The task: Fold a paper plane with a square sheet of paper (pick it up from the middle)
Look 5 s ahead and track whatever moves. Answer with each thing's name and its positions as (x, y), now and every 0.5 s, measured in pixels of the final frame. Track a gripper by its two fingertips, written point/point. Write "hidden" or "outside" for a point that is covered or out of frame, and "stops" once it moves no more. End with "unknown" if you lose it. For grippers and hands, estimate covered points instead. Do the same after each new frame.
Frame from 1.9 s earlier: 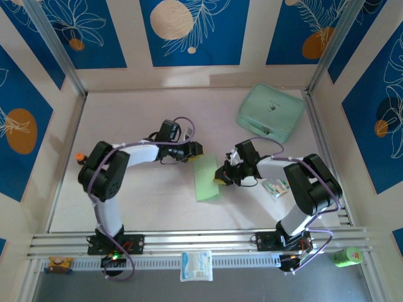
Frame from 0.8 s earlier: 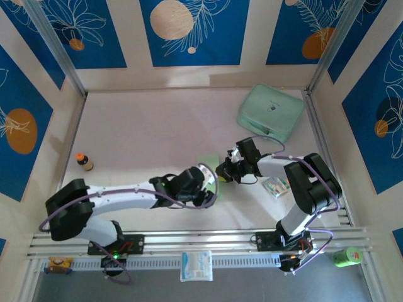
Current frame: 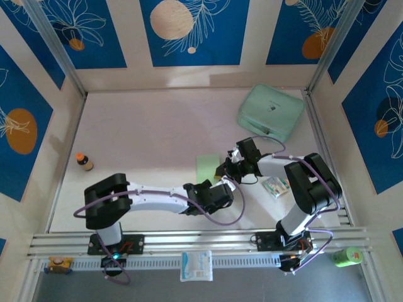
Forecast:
robot's left gripper: (209, 186)/(218, 199) (211, 189)/(214, 193) (211, 188)/(211, 188) (221, 186)/(221, 186) (217, 188)/(218, 188) (216, 187)/(217, 187) (212, 187)/(212, 187) (208, 185)/(208, 185) stops
robot's right gripper: (215, 176)/(216, 177) (216, 176)/(216, 177) (219, 170)/(224, 174) (235, 168)/(238, 172) (228, 181)/(229, 181) (223, 185)/(223, 185) (223, 187)/(224, 187) stops

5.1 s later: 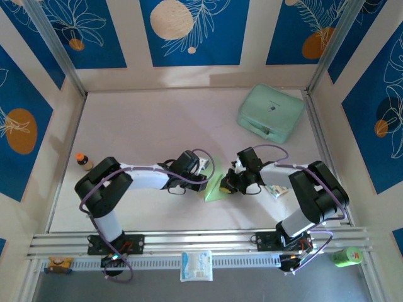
robot's right gripper: (221, 188)/(221, 188) (221, 188)/(221, 188) (221, 188)/(221, 188) (221, 188)/(221, 188) (221, 188)/(221, 188) (222, 186)/(222, 187) (214, 181)/(214, 181) (212, 183)/(212, 183) (216, 182)/(216, 182) (220, 179)/(220, 180) (223, 175)/(223, 175)

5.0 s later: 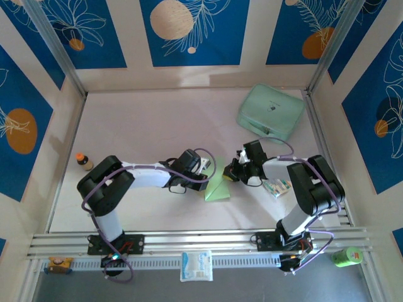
robot's left gripper: (206, 185)/(206, 185) (206, 185)/(206, 185) (206, 185)/(206, 185) (206, 185)/(206, 185) (206, 185)/(206, 185) (206, 185)/(206, 185) (201, 181)/(208, 183) (212, 183)/(212, 183) (215, 191)/(216, 191) (213, 194)/(213, 194) (210, 196)/(210, 196)
robot's right gripper: (223, 175)/(224, 175) (222, 173)/(222, 173) (219, 179)/(219, 179) (222, 176)/(222, 176) (221, 177)/(221, 177) (216, 183)/(216, 183) stops

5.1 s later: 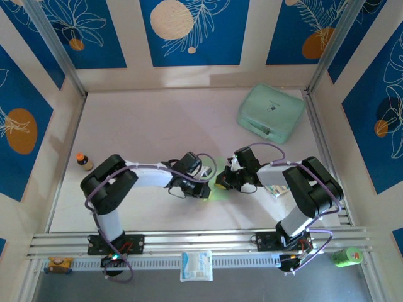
robot's right gripper: (216, 183)/(216, 183) (216, 183)/(216, 183) (216, 183)/(216, 183) (217, 183)/(217, 183) (212, 188)/(212, 188) (216, 184)/(216, 184) (222, 176)/(222, 176) (214, 185)/(215, 185) (222, 176)/(222, 176) (220, 171)/(220, 171) (221, 180)/(221, 180)

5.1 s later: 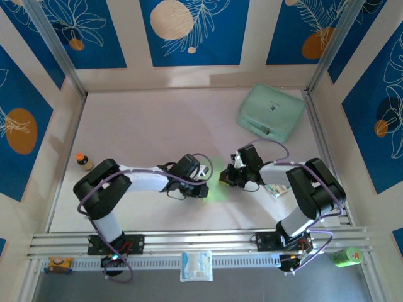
robot's left gripper: (207, 195)/(207, 195) (216, 190)/(217, 190) (216, 191)/(216, 191) (216, 191)/(216, 191) (211, 195)/(211, 195) (205, 200)/(205, 200) (202, 197)/(203, 197) (207, 196)/(207, 196) stops
robot's right gripper: (220, 180)/(221, 180) (220, 180)/(221, 180) (220, 179)/(221, 179) (218, 182)/(218, 183) (218, 182)/(218, 182) (218, 182)/(218, 182) (218, 182)/(218, 182) (218, 181)/(218, 181) (212, 189)/(212, 189) (217, 183)/(217, 183) (225, 173)/(225, 173)

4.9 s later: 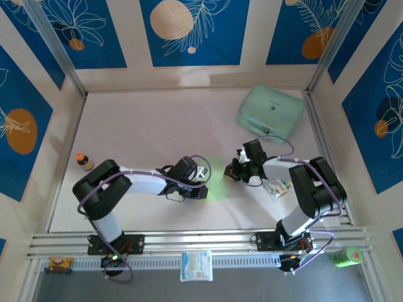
green paper sheet: (213, 179) (212, 180) (212, 180) (212, 180) (212, 180) (212, 180) (212, 180) (212, 180) (220, 172) (228, 164) (232, 167)
robot's left gripper: (207, 196)/(207, 196) (207, 184)/(208, 184) (206, 186)/(206, 186) (206, 186)/(207, 186) (207, 186)/(207, 186) (207, 186)/(207, 186) (206, 186)/(207, 186) (206, 186)/(206, 186) (196, 178)/(199, 179) (164, 173)/(179, 174) (140, 178)/(158, 176)
robot's right gripper: (225, 174)/(225, 174) (224, 181)/(227, 183) (222, 191)/(227, 194) (218, 191)/(224, 194) (217, 179)/(223, 183) (218, 177)/(223, 180) (220, 178)/(222, 180) (221, 177)/(221, 177) (226, 168)/(226, 168) (237, 158)/(238, 158) (216, 167)/(217, 166)

